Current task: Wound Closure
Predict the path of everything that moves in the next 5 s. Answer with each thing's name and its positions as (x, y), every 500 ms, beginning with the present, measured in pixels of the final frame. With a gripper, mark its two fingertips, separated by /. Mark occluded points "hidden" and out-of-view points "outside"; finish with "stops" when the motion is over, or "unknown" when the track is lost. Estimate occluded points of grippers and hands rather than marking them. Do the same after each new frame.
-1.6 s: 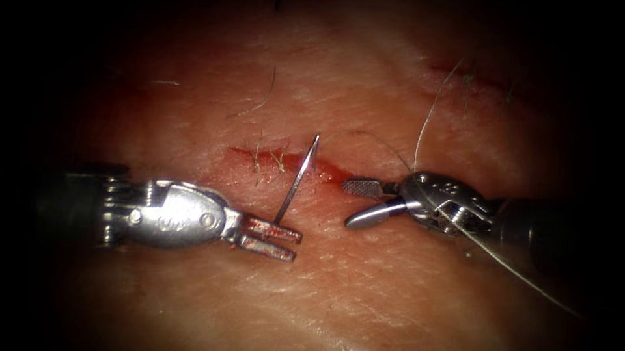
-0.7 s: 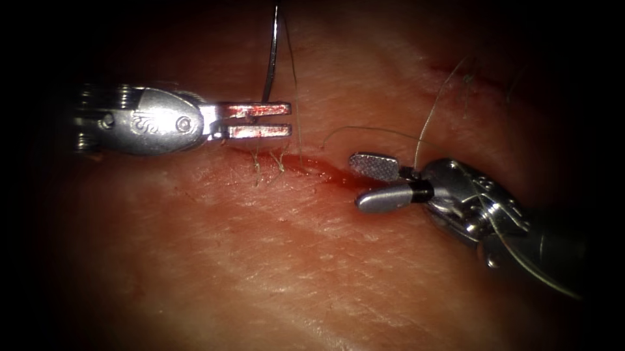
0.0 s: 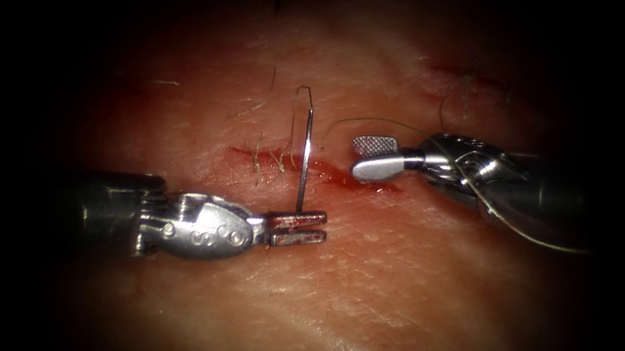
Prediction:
curved suture needle: (306, 164) (304, 169) (301, 174) (300, 179) (338, 196) (339, 174) (338, 157) (335, 143) (324, 140) (316, 140) (305, 151)
thin suture thread: (426, 151) (420, 149) (415, 148) (410, 146) (425, 151) (426, 151) (426, 139) (424, 129) (417, 128) (411, 131) (405, 151)
left gripper: (326, 217)/(325, 236) (327, 222)/(326, 240) (327, 226)/(326, 245) (328, 232)/(327, 251) (293, 188)/(282, 292) (298, 187)/(297, 197) (309, 170)/(307, 177) (316, 154)/(314, 159) (310, 144)/(308, 150) (309, 140)/(307, 146) (305, 134)/(303, 141)
right gripper: (353, 144)/(352, 171) (330, 148)/(328, 168) (306, 153)/(304, 165) (287, 156)/(285, 163) (327, 147)/(325, 156) (339, 119)/(336, 130) (341, 109)/(337, 120) (339, 101)/(335, 114) (324, 104)/(320, 118) (315, 108)/(311, 122) (306, 125)/(302, 139)

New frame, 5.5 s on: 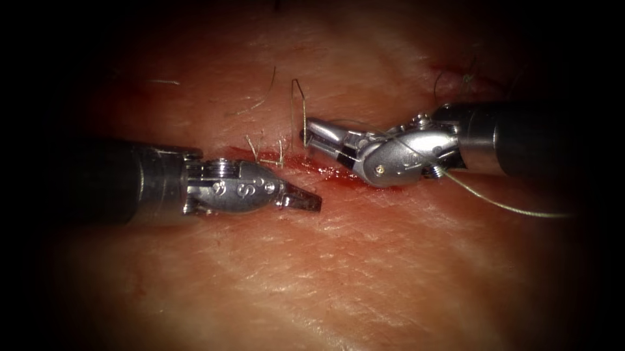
curved suture needle: (308, 150) (308, 148) (304, 156) (302, 161) (305, 159) (308, 161) (308, 163) (308, 163) (306, 161) (305, 162) (301, 177)
thin suture thread: (408, 146) (414, 139) (412, 141) (410, 141) (411, 138) (414, 138) (414, 138) (414, 138) (416, 136) (419, 134) (423, 141)
left gripper: (321, 200)/(319, 210) (308, 211)/(306, 220) (301, 208)/(299, 217) (296, 206)/(294, 215) (298, 207)/(296, 215) (295, 205)/(293, 212) (293, 205)/(291, 212) (294, 205)/(292, 213) (294, 208)/(292, 216) stops
right gripper: (306, 121)/(301, 136) (305, 115)/(300, 129) (300, 123)/(297, 138) (297, 129)/(295, 145) (299, 126)/(297, 141) (301, 121)/(298, 135) (299, 124)/(297, 138) (300, 123)/(298, 137) (299, 116)/(296, 130) (296, 108)/(293, 120) (295, 122)/(291, 133)

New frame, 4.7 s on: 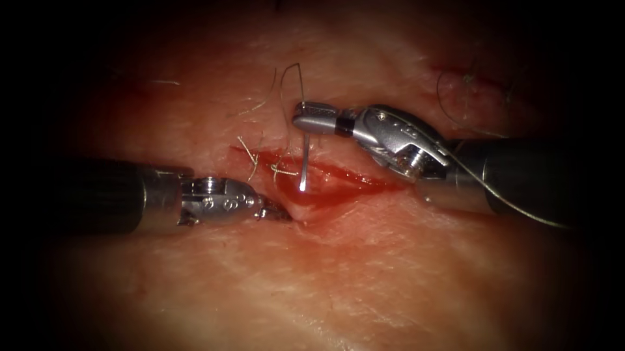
curved suture needle: (305, 164) (299, 185) (297, 193) (311, 168) (312, 163) (312, 165) (308, 169) (309, 232) (305, 277) (296, 92) (271, 24)
thin suture thread: (420, 133) (425, 146) (427, 154) (434, 163) (432, 174) (431, 182) (430, 187) (442, 186) (445, 187) (435, 166) (407, 167)
left gripper: (292, 214)/(290, 220) (294, 210)/(292, 217) (293, 210)/(291, 217) (283, 199)/(282, 208) (287, 185)/(284, 218) (300, 173)/(297, 225) (317, 196)/(316, 216) (329, 269)/(326, 286) (322, 324)/(313, 346) (330, 131)/(328, 156) (305, 55)/(306, 79)
right gripper: (297, 107)/(293, 119) (293, 132)/(290, 142) (289, 147)/(286, 155) (332, 149)/(331, 181) (374, 166)/(372, 199) (371, 178)/(369, 211) (370, 179)/(368, 212) (373, 181)/(371, 214) (374, 182)/(371, 214) (410, 126)/(400, 163) (455, 85)/(444, 127)

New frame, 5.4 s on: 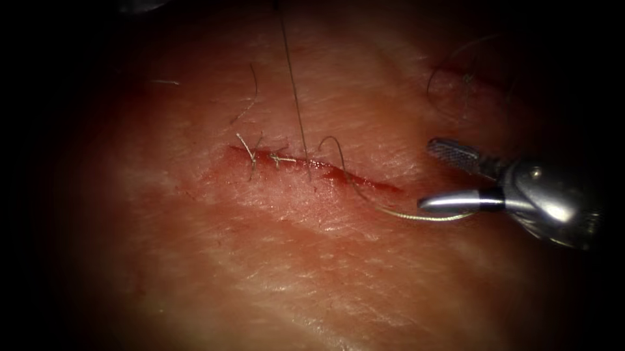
curved suture needle: hidden (210, 31) (202, 67) (198, 110) (230, 166) (230, 164) (235, 173) (232, 207) (186, 184) (130, 144) (138, 138)
thin suture thread: (376, 171) (386, 171) (383, 166) (381, 166) (381, 161) (381, 161) (314, 148) (309, 169) (298, 177) (282, 180) (290, 183)
left gripper: outside (235, 68)/(236, 91) (225, 100)/(227, 122) (218, 148)/(220, 169) (249, 207)/(249, 227) (249, 210)/(249, 231) (254, 225)/(254, 248) (249, 262)/(249, 282) (200, 235)/(201, 255) (141, 190)/(143, 211) (149, 183)/(152, 204)
right gripper: (429, 145)/(419, 205) (418, 157)/(401, 227) (335, 208)/(319, 282) (315, 182)/(301, 240) (307, 158)/(292, 208) (299, 167)/(294, 182) (335, 217)/(332, 225) outside outside (309, 179)/(293, 229) (330, 225)/(318, 263)

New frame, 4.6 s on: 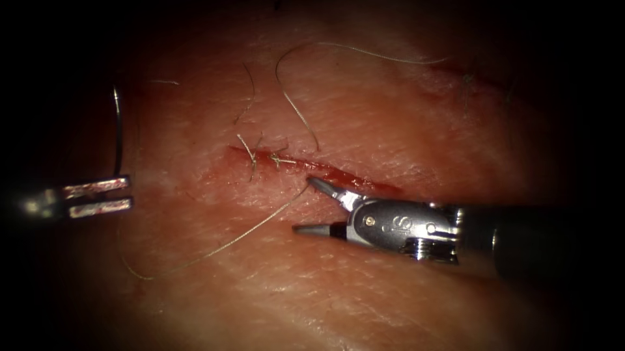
curved suture needle: (119, 137) (142, 139) (166, 141) (181, 142) (161, 132) (121, 111) (128, 117) (133, 120) (138, 122) (141, 123) (144, 125)
thin suture thread: (278, 180) (293, 184) (308, 187) (321, 198) (321, 228) (312, 224) (307, 224) (305, 224) (302, 224) (297, 222) (293, 219)
left gripper: (129, 181)/(132, 203) (154, 184)/(157, 205) (180, 186)/(182, 207) (197, 186)/(199, 207) (174, 174)/(177, 194) (131, 147)/(134, 167) (140, 155)/(142, 174) (146, 159)/(148, 178) (151, 162)/(154, 181) (153, 164)/(156, 183) (155, 166)/(158, 184)
right gripper: (309, 179)/(293, 229) (335, 237)/(324, 271) (361, 294)/(355, 313) (382, 339)/(380, 346) outside (404, 286)/(391, 345) (359, 188)/(345, 239) (333, 175)/(319, 225) (322, 182)/(309, 227) (368, 261)/(360, 287) (414, 340)/(411, 348)

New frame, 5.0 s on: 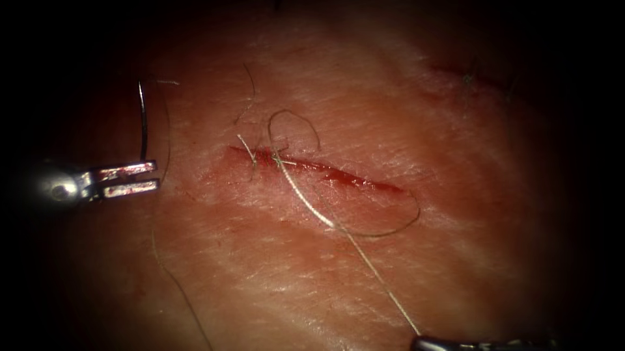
curved suture needle: (144, 125) (142, 124) (138, 122) (152, 127) (170, 136) (171, 137) (171, 137) (172, 139) (176, 142) (177, 143) (180, 145)
thin suture thread: (293, 219) (308, 205) (308, 205) (308, 205) (308, 205) (308, 205) (308, 205) (308, 206) (306, 214) (299, 225) (291, 238)
left gripper: (155, 166)/(158, 184) (154, 165)/(156, 183) (150, 162)/(152, 180) (164, 168)/(167, 186) (185, 176)/(186, 194) (185, 177)/(187, 194) (185, 177)/(187, 195) (187, 180)/(189, 199) (190, 184)/(193, 202) (192, 185)/(195, 203) (195, 187)/(198, 205)
right gripper: (414, 340)/(411, 348) outside (487, 267)/(471, 327) (431, 206)/(416, 259) (376, 184)/(361, 235) (326, 177)/(312, 225) (308, 181)/(301, 205) (314, 203)/(311, 212) (364, 273)/(361, 283) (395, 319)/(393, 330) outside

